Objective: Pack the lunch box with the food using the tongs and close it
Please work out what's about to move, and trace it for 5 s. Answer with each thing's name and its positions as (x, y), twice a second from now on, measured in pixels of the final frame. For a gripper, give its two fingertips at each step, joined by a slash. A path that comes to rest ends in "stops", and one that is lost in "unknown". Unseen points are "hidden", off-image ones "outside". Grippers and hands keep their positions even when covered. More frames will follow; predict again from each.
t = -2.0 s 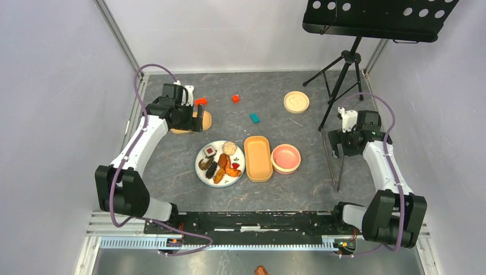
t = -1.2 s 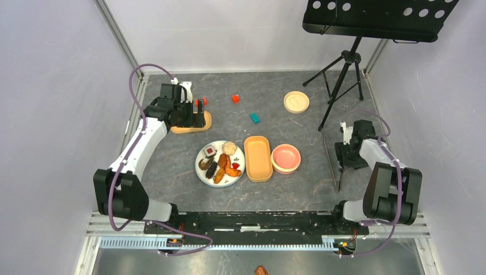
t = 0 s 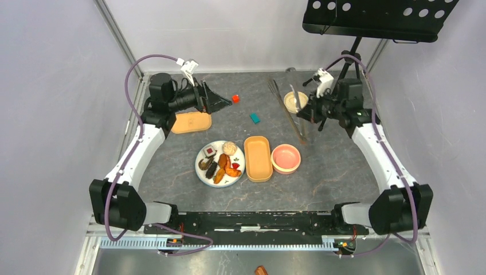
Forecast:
metal tongs: (292, 105) (251, 90) (246, 87) (227, 74) (220, 66) (220, 65) (224, 65) (225, 64) (226, 67) (234, 81) (255, 104)
robot's left gripper: (222, 98)/(231, 101) (246, 93)/(249, 97) (250, 92)/(250, 92) (236, 77)/(236, 77) (227, 66)/(227, 66) (227, 65)/(227, 65) (231, 65)/(231, 65) (232, 64)/(232, 64) (232, 64)/(232, 64) (208, 75)/(210, 74) (182, 100)/(196, 97)
robot's right gripper: (298, 113)/(298, 113) (256, 103)/(256, 103) (247, 101)/(247, 101) (249, 94)/(254, 93) (240, 93)/(245, 93) (230, 88)/(235, 90) (227, 85)/(231, 88) (225, 81)/(228, 84) (226, 81)/(227, 82) (234, 95)/(236, 95) (262, 115)/(264, 111)

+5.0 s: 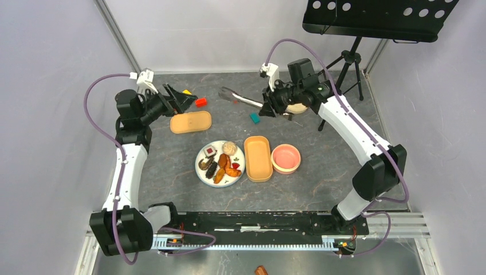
metal tongs: (254, 103) (266, 134) (265, 139) (262, 140) (257, 140) (257, 140) (256, 135) (281, 137) (303, 147) (309, 150) (306, 141)
round beige bun: (229, 148) (229, 148) (229, 148) (229, 148) (229, 148) (229, 148) (228, 143) (252, 136) (276, 145) (284, 150) (279, 140)
round pink bowl: (286, 159) (286, 159) (286, 159) (286, 159) (286, 159) (286, 159) (286, 159) (286, 159) (286, 159) (286, 158) (284, 148)
robot's left gripper: (183, 99)/(196, 96) (178, 110)/(192, 105) (176, 109)/(190, 103) (176, 108)/(190, 102) (176, 108)/(190, 102) (176, 108)/(190, 102) (178, 106)/(191, 101) (182, 104)/(194, 100) (190, 104)/(202, 101) stops
robot's right gripper: (259, 113)/(261, 109) (276, 141)/(276, 133) (273, 144)/(273, 135) (270, 146)/(270, 136) (264, 144)/(264, 135) (264, 143)/(263, 136) (264, 138)/(264, 133) (292, 137)/(292, 132) (313, 149)/(314, 144) (322, 154)/(322, 149) (320, 146)/(320, 142)

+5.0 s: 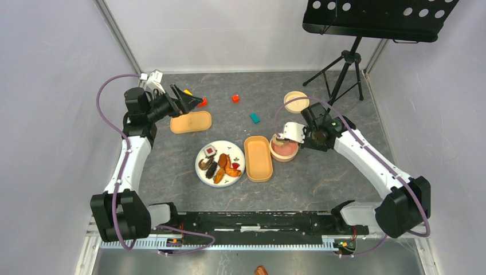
metal tongs: (306, 141) (311, 138) (309, 137) (308, 135) (307, 132) (283, 133) (260, 135) (244, 136) (234, 137) (228, 139) (227, 140)
robot's left gripper: (191, 103)/(202, 99) (191, 103)/(202, 99) (190, 101)/(201, 97) (190, 101)/(201, 97) (190, 101)/(201, 97) (190, 102)/(201, 98) (184, 102)/(196, 97) (180, 102)/(192, 96) (177, 102)/(189, 96) stops
robot's right gripper: (320, 145)/(320, 142) (323, 143)/(324, 139) (321, 142)/(322, 138) (321, 143)/(321, 139) (318, 138)/(320, 129) (286, 133)/(286, 121) (261, 141)/(257, 130) (249, 134)/(245, 124) (244, 133)/(240, 124) (241, 134)/(236, 126) (240, 132)/(236, 126)

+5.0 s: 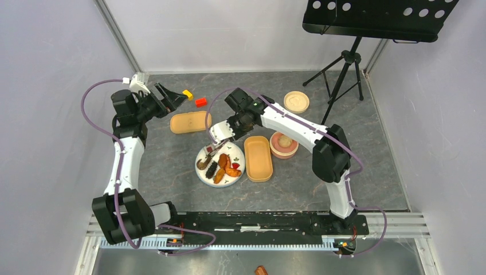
metal tongs: (227, 140) (239, 139) (276, 135) (309, 134) (313, 139) (313, 132) (289, 141) (270, 150) (259, 160) (257, 160) (260, 155)
sushi roll piece: (210, 150) (217, 149) (249, 141) (279, 139) (282, 147) (282, 149) (282, 150) hidden hidden hidden hidden
orange chicken wing: (232, 169) (232, 169) (232, 169) (232, 169) (232, 169) (232, 169) (232, 169) (232, 169) (232, 169) (230, 165) (235, 156)
robot's left gripper: (174, 103)/(186, 96) (176, 102)/(188, 96) (178, 102)/(189, 96) (182, 104)/(193, 98) (183, 104)/(193, 98) (183, 104)/(194, 99) (183, 109)/(194, 103) (181, 111)/(194, 106) stops
robot's right gripper: (240, 132)/(236, 126) (252, 133)/(249, 127) (289, 124)/(289, 117) (319, 147)/(320, 141) (319, 150)/(320, 144) (318, 139)/(320, 131) (299, 143)/(300, 133) (274, 154)/(272, 144) (266, 166)/(266, 157) (266, 165)/(266, 158) (266, 161)/(267, 156)

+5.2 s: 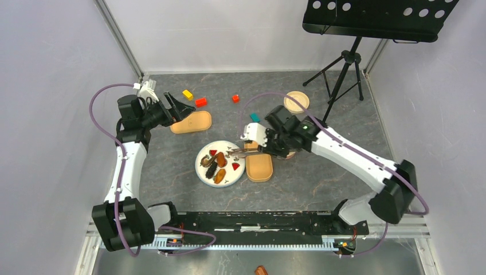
metal tongs: (262, 152) (274, 151) (281, 151) (275, 148) (271, 146) (272, 144) (277, 143) (281, 150) (278, 149) (276, 144) (269, 143)
orange chicken wing: (238, 153) (250, 148) (258, 145) (252, 143) (246, 142) (245, 143) (247, 145) (247, 144) stops
orange oblong lunch box: (258, 159) (258, 159) (258, 157) (255, 151) (253, 146) stops
robot's right gripper: (272, 155)/(272, 150) (292, 156)/(294, 151) (294, 159)/(295, 155) (288, 154)/(290, 150) (279, 153)/(280, 149) (281, 154)/(283, 146) (278, 145)/(280, 138) (291, 157)/(292, 150) (287, 156)/(289, 149) (283, 151)/(284, 145) (285, 146)/(286, 137)

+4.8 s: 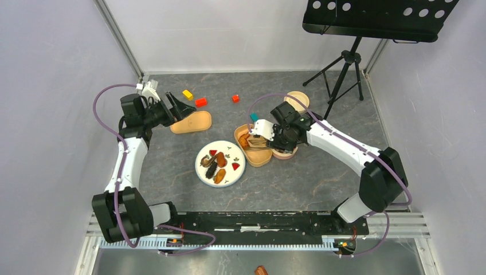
metal tongs: (276, 143) (261, 142) (243, 152) (236, 153) (230, 156) (227, 156) (228, 156) (227, 154) (230, 141) (275, 144) (281, 143)
black sea cucumber: (211, 170) (211, 170) (211, 170) (211, 170) (211, 170) (210, 169) (210, 170) (209, 167) (207, 153) (252, 154) (262, 155)
robot's right gripper: (283, 150)/(285, 142) (271, 143)/(271, 132) (254, 152)/(249, 143) (245, 150)/(240, 142) (240, 151)/(235, 143) (238, 148)/(233, 141) (239, 149)/(234, 144) (238, 146)/(234, 141) (243, 137)/(240, 132) (288, 141)/(286, 136) (295, 139)/(293, 135)

